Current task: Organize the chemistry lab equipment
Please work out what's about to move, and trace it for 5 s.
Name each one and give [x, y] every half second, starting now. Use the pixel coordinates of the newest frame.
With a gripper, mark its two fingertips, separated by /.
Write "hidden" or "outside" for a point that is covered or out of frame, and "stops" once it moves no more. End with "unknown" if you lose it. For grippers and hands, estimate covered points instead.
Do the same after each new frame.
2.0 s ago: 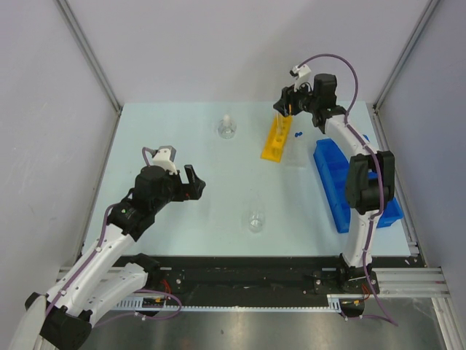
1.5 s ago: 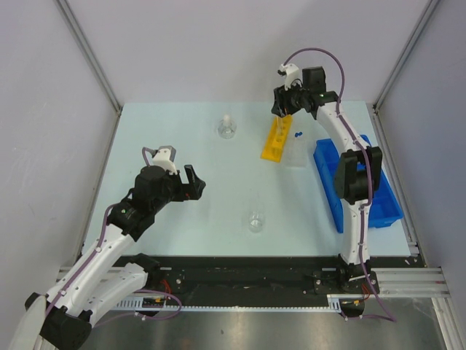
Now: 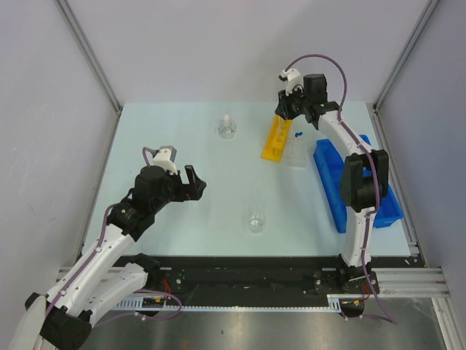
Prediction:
robot's right gripper: [277, 112]/[280, 110] [277, 114]/[280, 112] [278, 115]/[281, 113] [276, 118]/[281, 115] [274, 118]/[284, 111] [281, 109]/[296, 98] [279, 132]/[296, 126] [270, 146]/[290, 145] [270, 147]/[289, 147] [272, 147]/[286, 147] [271, 148]/[282, 147]

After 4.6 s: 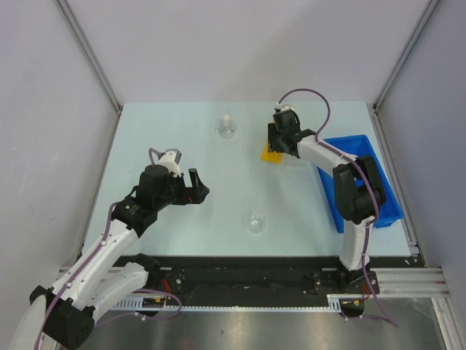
robot's left gripper: [185, 190]/[208, 189] [185, 190]/[208, 189] [185, 190]/[207, 190] [184, 190]/[207, 190] [185, 192]/[207, 192] [192, 198]/[212, 199] [199, 203]/[217, 204] [196, 203]/[215, 204] [188, 194]/[208, 198] stops
robot's right gripper: [272, 147]/[284, 147] [271, 149]/[281, 148] [270, 152]/[281, 150] [266, 147]/[288, 142] [278, 157]/[297, 145] [284, 174]/[295, 155] [281, 198]/[284, 175] [274, 222]/[269, 197] [275, 234]/[266, 209] [273, 235]/[265, 210] [271, 233]/[265, 208]

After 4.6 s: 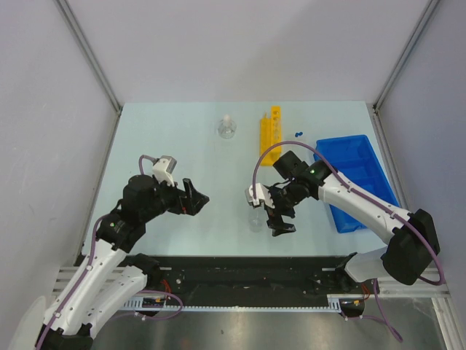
clear glass beaker: [256, 219] [256, 219] [256, 219] [256, 219] [261, 214] [288, 192] [323, 161] [344, 143] [339, 150] stops
robot's right gripper: [273, 235]/[265, 210] [270, 232]/[265, 207] [258, 220]/[260, 203] [256, 216]/[257, 211] [261, 210]/[261, 210] [292, 184]/[292, 183] [337, 145]/[337, 144] [350, 141]/[350, 141] [345, 145]/[346, 145] [340, 149]/[346, 148] [342, 144]/[357, 140]

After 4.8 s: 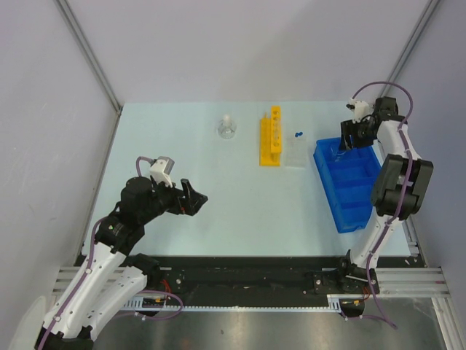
small glass bottle: hidden hidden hidden hidden [154, 185] [154, 185] [154, 185] [156, 185] [167, 186] [223, 195] [255, 203]
robot's left gripper: [185, 192]/[206, 197] [185, 192]/[206, 196] [181, 191]/[203, 194] [177, 189]/[200, 189] [159, 175]/[183, 169] [139, 188]/[161, 176] [143, 191]/[164, 181] [148, 189]/[160, 183] [161, 187]/[172, 182] [219, 196]/[230, 198] [251, 204]/[261, 210]
robot's right gripper: [340, 149]/[352, 146] [337, 143]/[356, 136] [309, 161]/[323, 148] [298, 179]/[309, 164] [301, 181]/[311, 165] stops

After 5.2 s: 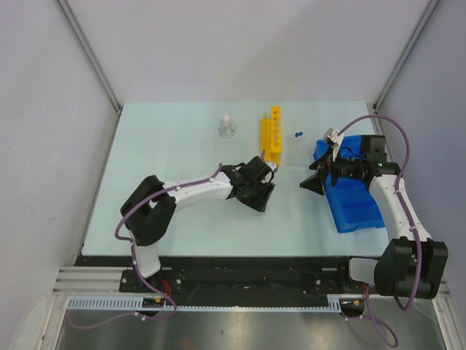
small glass bottle: [260, 204] [260, 204] [261, 203] [261, 203] [261, 203] [261, 203] [261, 203] [261, 203] [271, 193] [324, 161] [339, 159]
robot's left gripper: [254, 205]/[264, 210] [255, 204]/[266, 210] [252, 194]/[273, 205] [226, 175]/[250, 184] [169, 161]/[195, 164] [162, 173]/[188, 175] [157, 171]/[184, 172] stops
robot's right gripper: [300, 184]/[309, 167] [301, 184]/[310, 167] [304, 186]/[312, 168] [300, 192]/[306, 171] [282, 213]/[282, 188] [275, 212]/[275, 189] [261, 214]/[261, 192] [259, 209]/[260, 199] [265, 197]/[268, 186] [321, 157]/[329, 149] [342, 160]/[352, 158]

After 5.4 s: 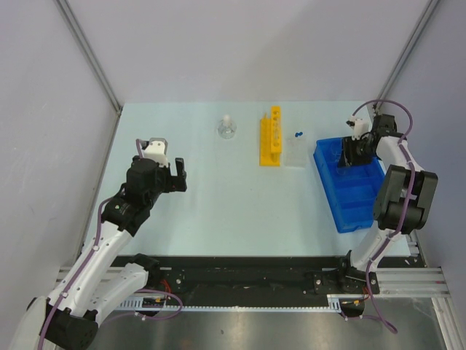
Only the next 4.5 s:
robot's left gripper: [157, 171]/[184, 173] [158, 171]/[185, 173] [158, 171]/[185, 173] [158, 171]/[185, 173] [158, 171]/[185, 173] [161, 172]/[188, 174] [184, 167]/[208, 169] [206, 140]/[228, 141] [216, 132]/[236, 132] [219, 134]/[239, 132]
robot's right gripper: [340, 166]/[350, 164] [339, 170]/[349, 169] [334, 173]/[351, 170] [341, 160]/[363, 153] [329, 154]/[351, 141] [293, 172]/[305, 156] [289, 188]/[298, 173] [292, 186]/[302, 171] stops

